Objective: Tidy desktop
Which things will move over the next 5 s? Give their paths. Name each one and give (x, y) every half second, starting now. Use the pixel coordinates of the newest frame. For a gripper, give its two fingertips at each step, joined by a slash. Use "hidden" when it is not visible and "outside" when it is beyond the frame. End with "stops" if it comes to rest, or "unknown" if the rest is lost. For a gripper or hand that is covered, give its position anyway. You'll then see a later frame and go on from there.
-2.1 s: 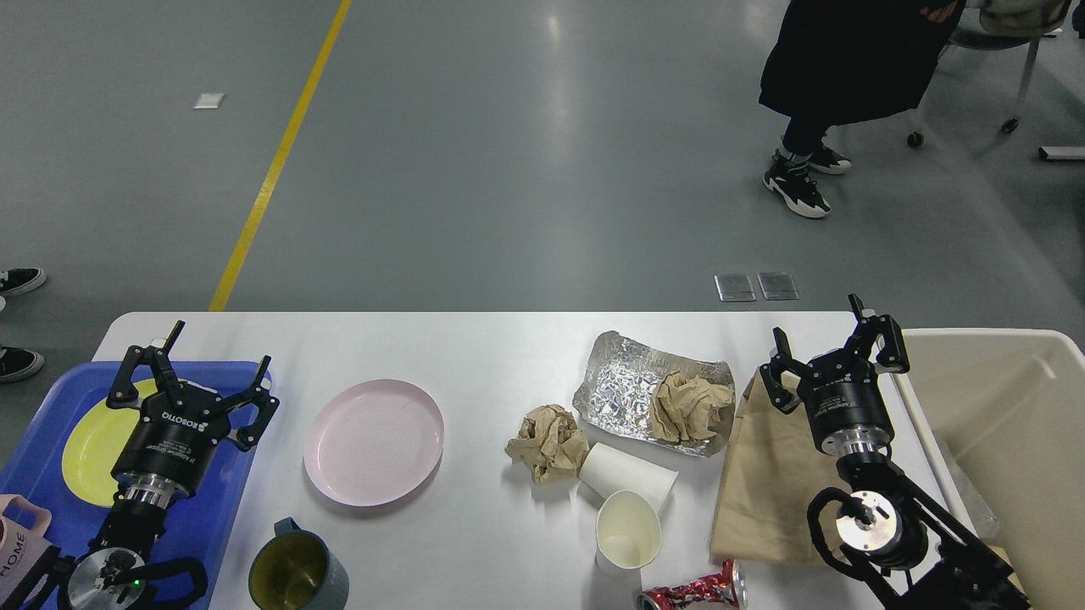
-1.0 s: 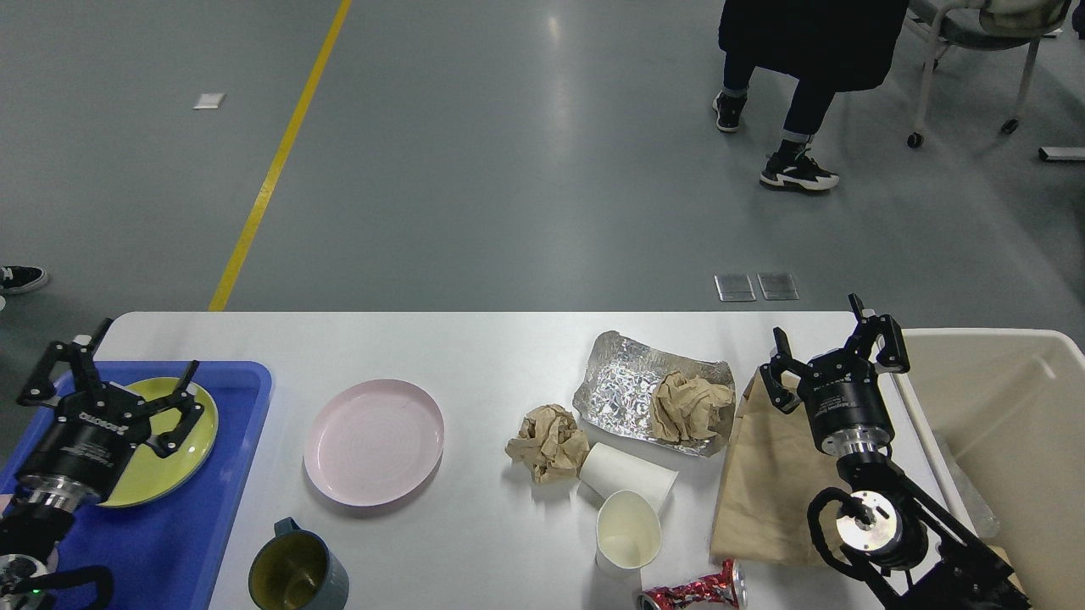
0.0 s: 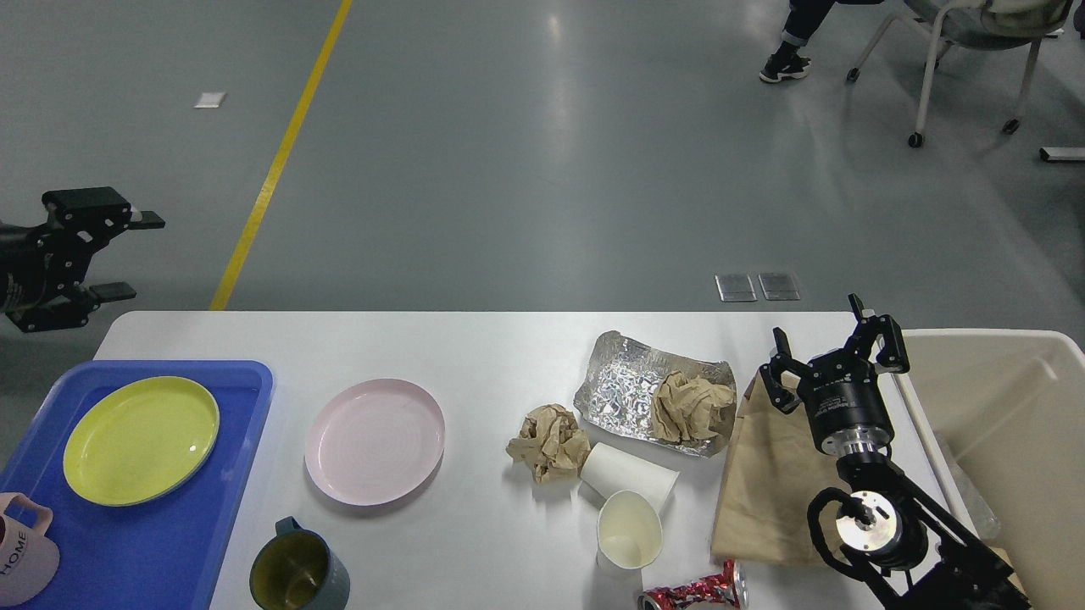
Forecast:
dark teal mug: (298, 569) (298, 569) (298, 569) (298, 569) (298, 569) (298, 569) (298, 569) (298, 569) (297, 574) (283, 528) (270, 464)
robot's left gripper: (155, 222)/(129, 288) (269, 233)/(194, 252) (343, 285)/(244, 280) (330, 334)/(222, 347) (331, 402)/(230, 417) (305, 520)/(219, 544) (308, 564)/(229, 586) (298, 583)/(263, 593) (265, 602)/(265, 602) (249, 582)/(249, 582) (235, 458)/(235, 458)

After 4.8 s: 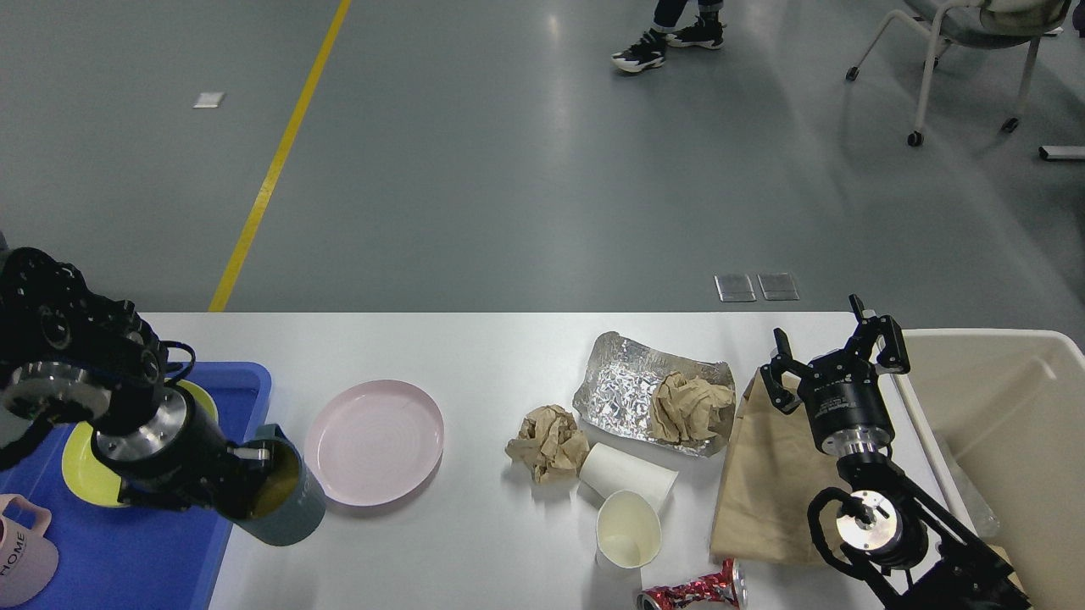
dark teal mug: (273, 488) (266, 431) (178, 410) (115, 459) (122, 536) (131, 547) stops
robot's left gripper: (234, 508)/(234, 508) (228, 434)/(228, 434) (149, 427)/(149, 427) (78, 474)/(78, 474) (79, 556)/(79, 556) (103, 576)/(76, 586) (133, 533)/(50, 566) (96, 525)/(1, 553) (109, 361)/outside (289, 298)/(171, 306) (297, 313)/(180, 319)

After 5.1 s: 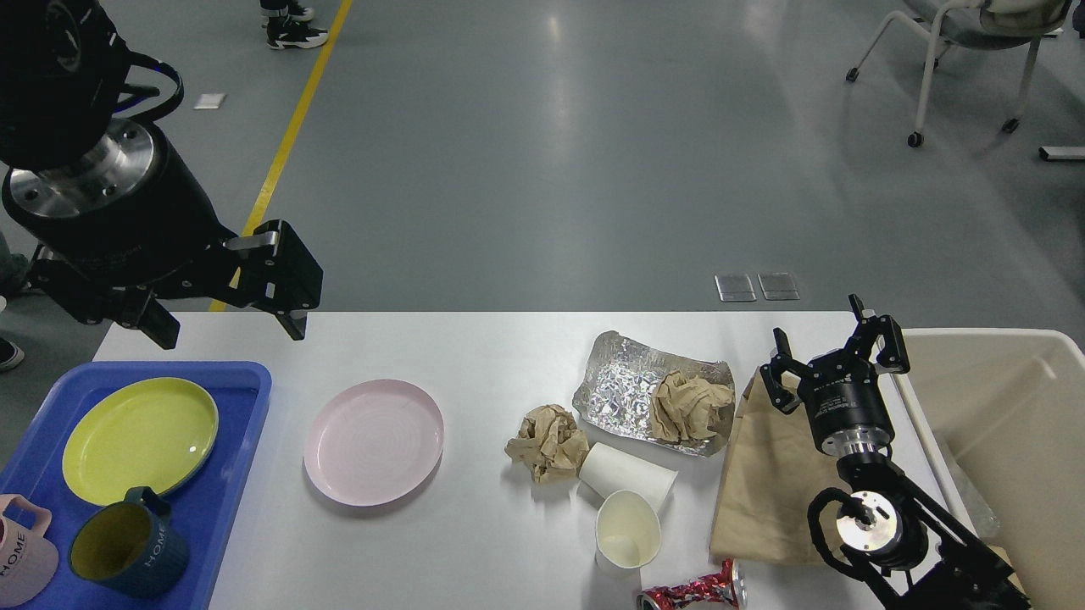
pink plate: (375, 442) (375, 442) (375, 442) (375, 442) (375, 442) (375, 442) (380, 447) (388, 454) (373, 429) (351, 349) (340, 321)
robot's left gripper: (297, 320)/(182, 326) (304, 353)/(214, 367) (341, 419)/(276, 450) (365, 446)/(312, 488) (343, 465)/(299, 503) (339, 472)/(308, 502) (333, 489)/(327, 495) (332, 496)/(332, 496) (296, 477)/(296, 477) (243, 376)/(243, 376) (252, 335)/(252, 335)

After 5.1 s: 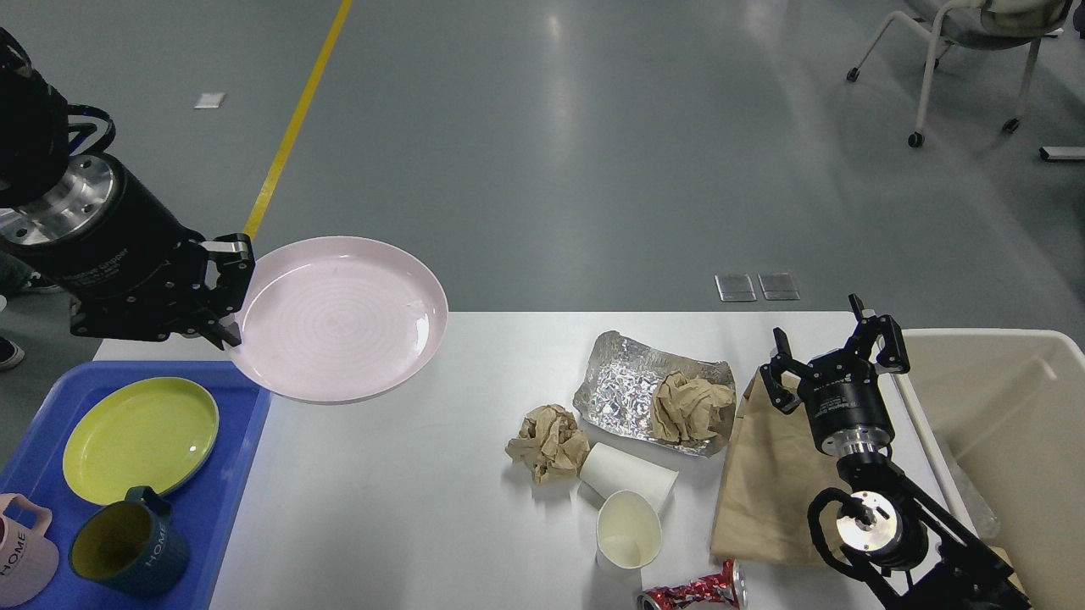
pink plate: (339, 319) (220, 305) (157, 370) (139, 399) (108, 423) (115, 425) (107, 407) (115, 405) (134, 426) (121, 419) (123, 427)
robot's left gripper: (240, 334)/(240, 334) (114, 333)/(114, 333) (63, 400)/(63, 400) (66, 447)/(66, 447) (21, 466)/(21, 466) (32, 467)/(31, 467) (52, 426)/outside (64, 420)/outside (85, 447)/(22, 497) (68, 435)/(5, 485) (70, 450)/(10, 498)

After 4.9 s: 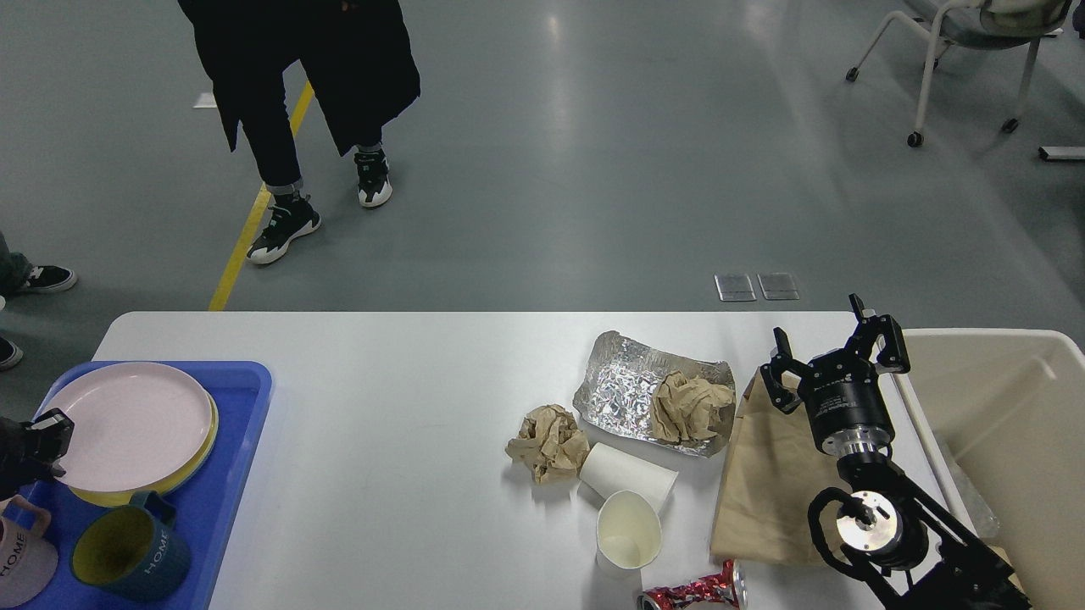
robot's left gripper: (71, 452)/(18, 494) (64, 444)/(3, 494) (63, 442)/outside (60, 438)/outside (59, 440)/outside (42, 450)/(17, 471) (52, 443)/(8, 479) (65, 439)/outside (52, 438)/outside stops

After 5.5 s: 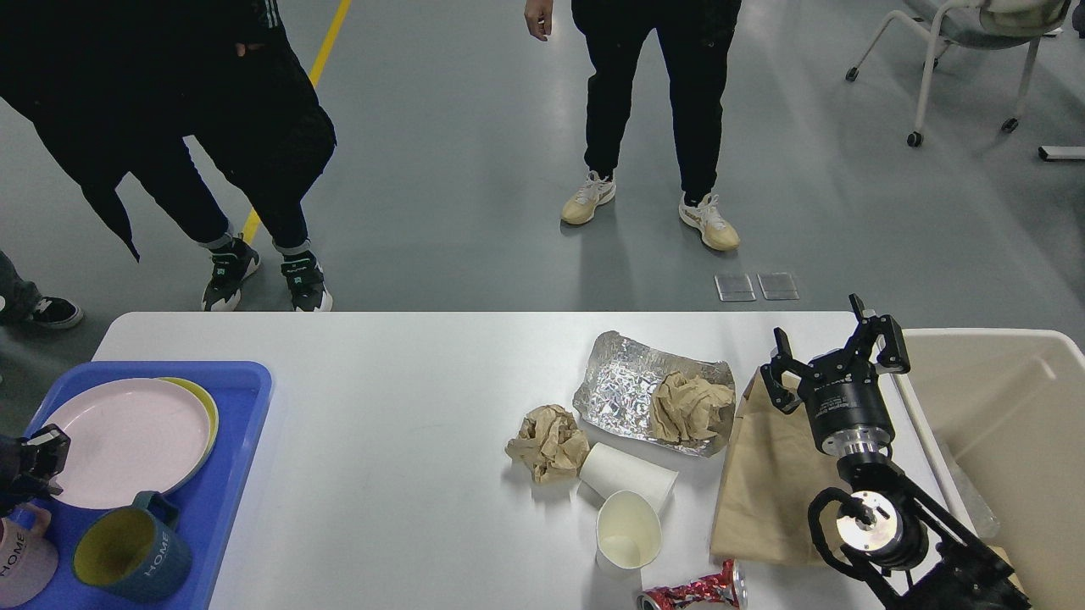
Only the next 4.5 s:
robot's left gripper: (68, 464)/(9, 512) (30, 475)/(30, 475) (34, 435)/outside (6, 383)/outside (25, 160)/outside (184, 95)/(190, 174) (212, 143)/(275, 197) (175, 263)/(245, 301) (169, 266)/(241, 303) (168, 260)/(245, 291)

